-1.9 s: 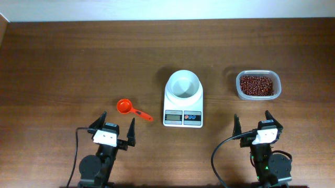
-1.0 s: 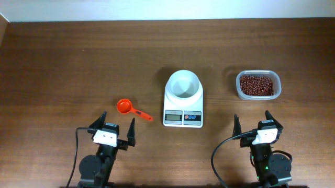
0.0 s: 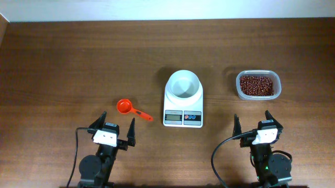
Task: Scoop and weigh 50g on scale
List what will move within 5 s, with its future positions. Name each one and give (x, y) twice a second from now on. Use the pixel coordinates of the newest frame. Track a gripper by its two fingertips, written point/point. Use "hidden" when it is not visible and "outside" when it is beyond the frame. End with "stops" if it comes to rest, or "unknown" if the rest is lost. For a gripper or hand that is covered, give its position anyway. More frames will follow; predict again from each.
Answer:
orange measuring scoop: (132, 110) (132, 110) (132, 110) (132, 110) (132, 110) (132, 110) (132, 110) (132, 109) (132, 112) (131, 118) (133, 119)
robot's left gripper: (106, 112)/(134, 118) (106, 112)/(134, 118) (106, 113)/(133, 117) (99, 114)/(127, 117) (111, 103)/(138, 108) (95, 114)/(115, 92) (114, 117)/(124, 101) (117, 120)/(123, 109) (118, 114)/(118, 113) (119, 121)/(119, 121) (118, 116)/(118, 116)
robot's right gripper: (237, 114)/(265, 111) (237, 114)/(265, 111) (237, 114)/(265, 111) (237, 114)/(265, 111) (237, 114)/(265, 111) (237, 114)/(265, 111) (237, 115)/(265, 111) (237, 114)/(265, 111) (237, 114)/(265, 111) (237, 114)/(265, 111) (222, 121)/(238, 116)

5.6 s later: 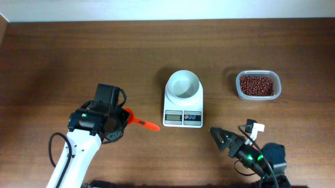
orange measuring scoop: (135, 120) (137, 121) (146, 125) (156, 129) (161, 131) (160, 131) (167, 139) (204, 132) (231, 118) (240, 112) (245, 109)
robot's left gripper: (123, 123)/(123, 123) (122, 124)/(122, 124) (135, 134)/(135, 133) (147, 135)/(147, 135) (149, 136)/(149, 136) (147, 138)/(147, 138) (140, 151)/(152, 126) (144, 138)/(145, 136) (175, 117)/(175, 117) (186, 116)/(186, 116) (188, 115)/(188, 115)
robot's right gripper: (212, 129)/(221, 132) (203, 120)/(214, 128) (172, 131)/(181, 129) (161, 131)/(164, 131) (162, 131)/(163, 131) (161, 132)/(164, 131) (168, 140)/(168, 140) (210, 136)/(210, 136) (233, 123)/(233, 123) (245, 116)/(245, 116) (246, 115)/(246, 115)

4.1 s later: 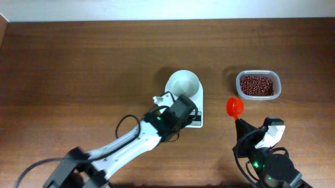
orange measuring scoop: (237, 114) (241, 111) (245, 109) (245, 109) (245, 108) (245, 108) (254, 102) (278, 92) (263, 93) (239, 98) (246, 101)
robot's left gripper: (181, 117)/(181, 117) (187, 116)/(187, 116) (188, 116)/(188, 116) (187, 115)/(187, 115) (187, 115)/(187, 115) (190, 117)/(190, 117) (183, 120)/(183, 120) (162, 101)/(167, 101) (114, 98)/(146, 102) (133, 102)/(156, 123) (135, 99)/(157, 122)
robot's right gripper: (238, 120)/(238, 120) (246, 115)/(246, 115) (246, 115)/(246, 115) (246, 115)/(246, 115) (246, 115)/(246, 115) (246, 115)/(246, 115) (250, 111)/(250, 111) (282, 104)/(282, 104) (259, 98)/(259, 98) (244, 106)/(244, 106) (253, 108)/(253, 108)

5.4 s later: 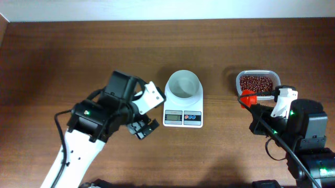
orange measuring scoop: (252, 103) (252, 103) (267, 97) (271, 86) (270, 88) (268, 88) (269, 89) (274, 88) (272, 86) (271, 85) (257, 82)
robot's right gripper: (253, 106)/(253, 106) (253, 106)/(253, 106) (266, 100)/(267, 100) (271, 77)/(271, 77) (266, 85)/(266, 85) (267, 88)/(268, 88) (264, 88)/(264, 88) (278, 89)/(278, 89) (275, 86)/(275, 86) (276, 85)/(276, 85) (264, 82)/(264, 82)

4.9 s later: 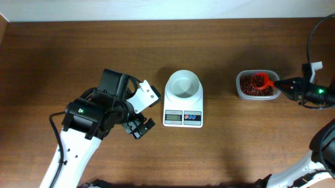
orange measuring scoop: (267, 82) (217, 81) (202, 80) (200, 80) (197, 77) (196, 75) (196, 75) (195, 74) (195, 74) (193, 75) (195, 77)
robot's right gripper: (273, 83)/(273, 83) (223, 80)/(223, 80) (209, 78)/(209, 78) (206, 78)/(206, 78) (204, 75)/(204, 75) (201, 76)/(201, 76) (200, 75)/(200, 75) (200, 73)/(200, 73) (200, 72)/(200, 72) (200, 73)/(200, 73) (200, 76)/(200, 76)

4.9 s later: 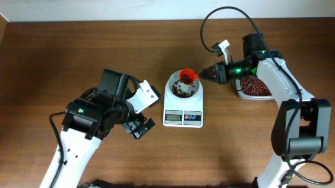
orange measuring scoop: (195, 77) (196, 77) (197, 78) (195, 77) (194, 78) (196, 74) (199, 71) (219, 70) (270, 78) (260, 86) (258, 86)
robot's right gripper: (200, 75)/(200, 75) (203, 77)/(203, 77) (199, 75)/(199, 75) (198, 76)/(198, 75) (197, 77)/(197, 77) (194, 79)/(194, 79) (192, 81)/(192, 81) (228, 60)/(228, 60) (269, 80)/(269, 80) (256, 85)/(256, 85) (259, 86)/(259, 86)

